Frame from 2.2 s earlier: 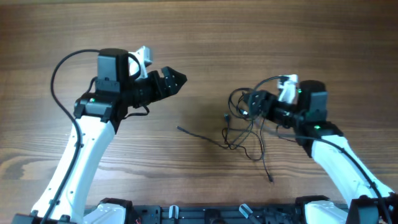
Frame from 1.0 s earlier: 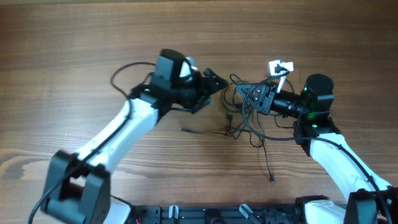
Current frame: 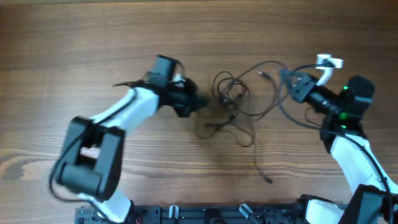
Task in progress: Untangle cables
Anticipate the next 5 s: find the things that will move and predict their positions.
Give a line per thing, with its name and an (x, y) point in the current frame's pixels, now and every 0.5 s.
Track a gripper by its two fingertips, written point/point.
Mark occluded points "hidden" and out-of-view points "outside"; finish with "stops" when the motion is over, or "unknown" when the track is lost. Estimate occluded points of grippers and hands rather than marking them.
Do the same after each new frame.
thick black cable: (258, 90) (285, 79) (297, 85) (266, 97) (241, 103) (236, 107) (236, 105) (243, 102) (282, 87) (320, 73) (358, 70)
long thin black cable: (239, 128) (180, 114) (156, 114) (160, 119) (164, 119) (165, 119) (165, 120) (166, 120) stops
coiled black USB cable: (225, 105) (188, 99) (174, 103) (176, 108) (178, 109) stops
robot's left gripper: (212, 104)/(212, 104) (111, 92)/(111, 92) (86, 108)/(86, 107) (112, 100)/(112, 99) (119, 100)/(120, 98) (128, 99)/(128, 98) (127, 99)/(128, 98) (127, 103)/(128, 101) (128, 105)/(128, 103) (121, 120)/(136, 93) (120, 120)/(136, 93)
robot's right gripper: (280, 71)/(280, 71) (327, 46)/(327, 46) (387, 80)/(387, 80) (286, 56)/(286, 56) (221, 93)/(224, 93) (210, 93)/(222, 95) (209, 90)/(222, 95) (213, 90)/(213, 90) (199, 49)/(199, 49) (313, 39)/(313, 40) outside

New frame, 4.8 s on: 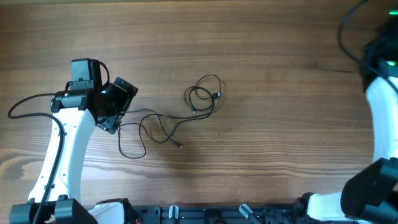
thick black cable: (358, 70) hidden (383, 116) (375, 105) stops
long thin black cable: (169, 119) (169, 119) (169, 119) (169, 119) (169, 119) (169, 119) (169, 119) (169, 119) (169, 119) (175, 114) (221, 78)
coiled black USB cable: (180, 109) (180, 109) (180, 109) (180, 109) (180, 109) (180, 109) (180, 109) (180, 109) (180, 109) (182, 109) (213, 95)
robot's right gripper: outside outside outside (394, 81)/outside (272, 47)/(290, 56) (193, 89)/(208, 96) (160, 107)/(168, 118) (147, 106)/(152, 118) (146, 111)/(151, 120) (163, 97)/(163, 97) (233, 36)/(233, 36)

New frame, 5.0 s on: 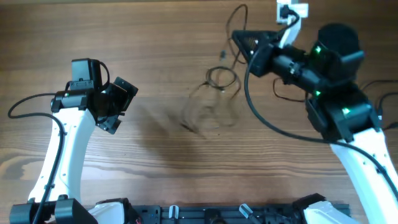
long thin black cable: (221, 78) (246, 131) (261, 137) (265, 137) (267, 137) (261, 134) (245, 126) (228, 119) (227, 121) (220, 125) (215, 126)
coiled black USB cable: (213, 95) (228, 106) (230, 106) (230, 106) (230, 106) (227, 106) (218, 106) (210, 107) (208, 107) (208, 107) (208, 100)
robot's left gripper: (120, 120)/(136, 93) (120, 120)/(136, 93) (120, 120)/(136, 93) (129, 113)/(143, 89) (186, 117)/(207, 113) (206, 127)/(206, 127) (124, 112)/(124, 112) (123, 111)/(123, 111) (134, 120)/(155, 104) (175, 129)/(195, 128) (183, 118)/(183, 118)
robot's right gripper: (233, 36)/(233, 36) (230, 100)/(231, 100) (278, 103)/(279, 103) (284, 102)/(284, 102) (288, 103)/(288, 103) (288, 103)/(288, 103) (323, 111)/(324, 111) (281, 89)/(283, 90) (264, 99)/(267, 100) (264, 99)/(267, 100) (259, 97)/(288, 110)

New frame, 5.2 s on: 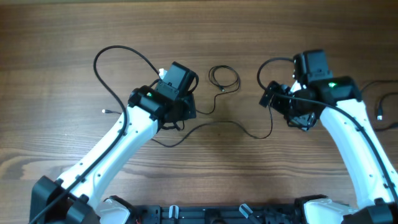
long thin black cable: (215, 126) (207, 125) (201, 123) (207, 114) (269, 58) (326, 13) (359, 4) (367, 11) hidden hidden (373, 29)
coiled black USB cable: (208, 96) (195, 93) (183, 90) stops
robot's left gripper: (184, 109)/(184, 109) (143, 95)/(144, 95) (128, 98)/(130, 96) (120, 111)/(139, 86) stops
robot's right gripper: (262, 102)/(288, 119) (243, 116)/(263, 121) (215, 126)/(236, 110) (226, 114)/(227, 114) (301, 43)/(302, 43) outside outside outside outside outside outside

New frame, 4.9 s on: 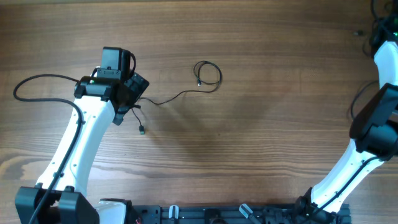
long thin black cable: (376, 31) (353, 16) (351, 30) hidden hidden (370, 34) (364, 35) (361, 35) stops
coiled black USB cable: (183, 90) (183, 90) (183, 90) (183, 90) (183, 90) (183, 90) (183, 90) (183, 90) (183, 90) (186, 89) (193, 85)
robot's right gripper: outside outside (364, 7)/(364, 7) outside outside (381, 8)/(380, 14) (354, 11)/(363, 37) (207, 59)/(227, 53) (176, 98)/(186, 77) (175, 99)/(177, 92) (170, 99)/(172, 90)

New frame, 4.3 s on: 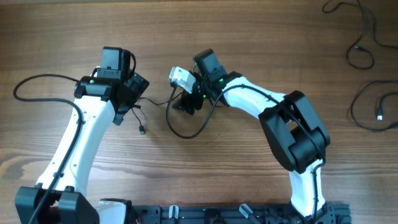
coiled black USB cable: (183, 90) (190, 86) (197, 82) (208, 76) (221, 84) (218, 84) (249, 65) (280, 47) (272, 43) (278, 39) (282, 33)
robot's right gripper: (174, 107)/(180, 88) (172, 102)/(177, 87) (170, 97)/(170, 97) (206, 66)/(206, 66) (219, 84)/(245, 83) (213, 96)/(233, 93) (244, 60)/(244, 60) (316, 5)/(317, 5) (259, 40)/(284, 40) (226, 59)/(232, 61) (264, 3)/(264, 3)

